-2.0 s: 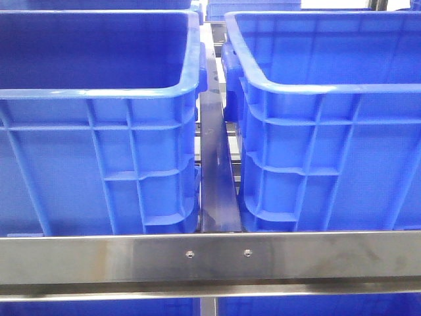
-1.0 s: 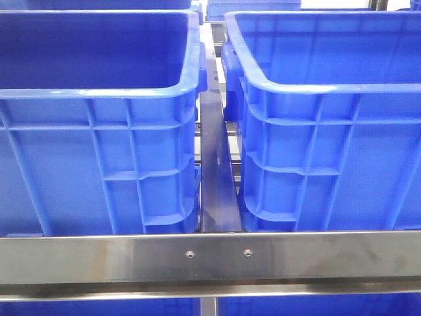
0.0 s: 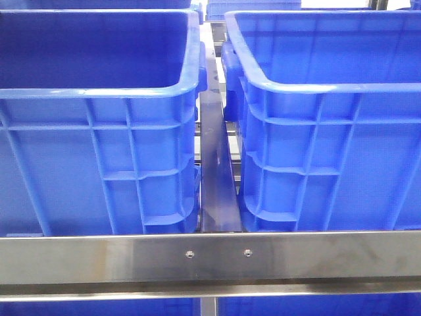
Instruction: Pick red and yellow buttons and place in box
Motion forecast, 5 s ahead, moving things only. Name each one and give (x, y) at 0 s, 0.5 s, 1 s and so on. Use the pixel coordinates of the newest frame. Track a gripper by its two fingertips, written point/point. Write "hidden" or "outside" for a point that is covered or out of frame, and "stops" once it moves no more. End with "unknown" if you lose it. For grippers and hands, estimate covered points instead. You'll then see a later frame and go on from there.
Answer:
yellow push button: hidden hidden hidden hidden hidden hidden (197, 4) (208, 4) stops
left gripper: outside (0, 99)/(46, 95) (2, 122)/(55, 119) (11, 130)/(48, 127) (62, 100)/(85, 94) (137, 52)/(158, 39) (188, 23)/(209, 7) (197, 24)/(220, 7) stops

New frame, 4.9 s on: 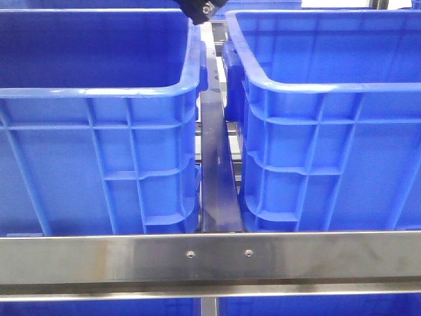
yellow push button: (208, 4) (208, 4) (208, 4) hidden hidden (354, 38) (336, 73) (334, 86) stops
left gripper: (197, 24)/(220, 7) (197, 24)/(220, 7) (197, 24)/(220, 7) (192, 21)/(225, 6) (188, 18)/(228, 6) (188, 18)/(228, 7) (188, 18)/(228, 7) (188, 18)/(228, 7) (188, 18)/(228, 7) (188, 18)/(228, 7) (183, 20)/(224, 10)
right gripper: outside (271, 2)/(280, 0) (263, 0)/(270, 0) outside outside (346, 14)/(348, 4) (326, 53)/(333, 46) (320, 70)/(329, 62) (329, 65)/(338, 55) (357, 37)/(362, 24) (380, 14)/(382, 0)

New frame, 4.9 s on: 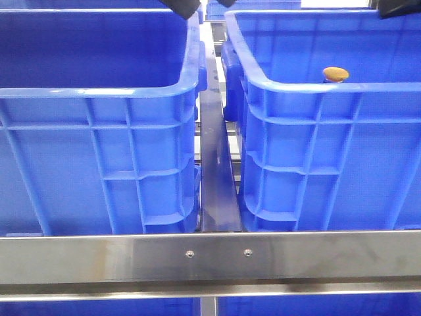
left gripper: (188, 18)/(228, 7) (163, 25)/(206, 24) (100, 39)/(164, 33) (74, 72)/(144, 62) (79, 107)/(145, 96) (86, 106)/(144, 95) (91, 85)/(138, 74) (96, 64)/(133, 53) outside outside outside

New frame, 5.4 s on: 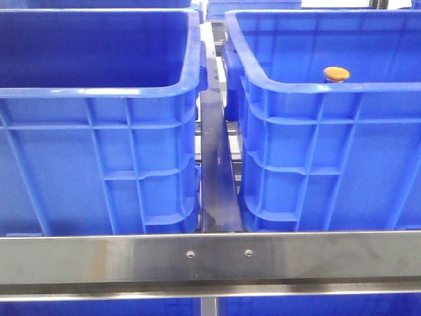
right gripper: outside outside outside outside (352, 7)/(349, 0) (369, 51)/(364, 36) (360, 97)/(360, 83) (351, 116)/(359, 99) (351, 111)/(362, 93) (376, 76)/(388, 60) outside

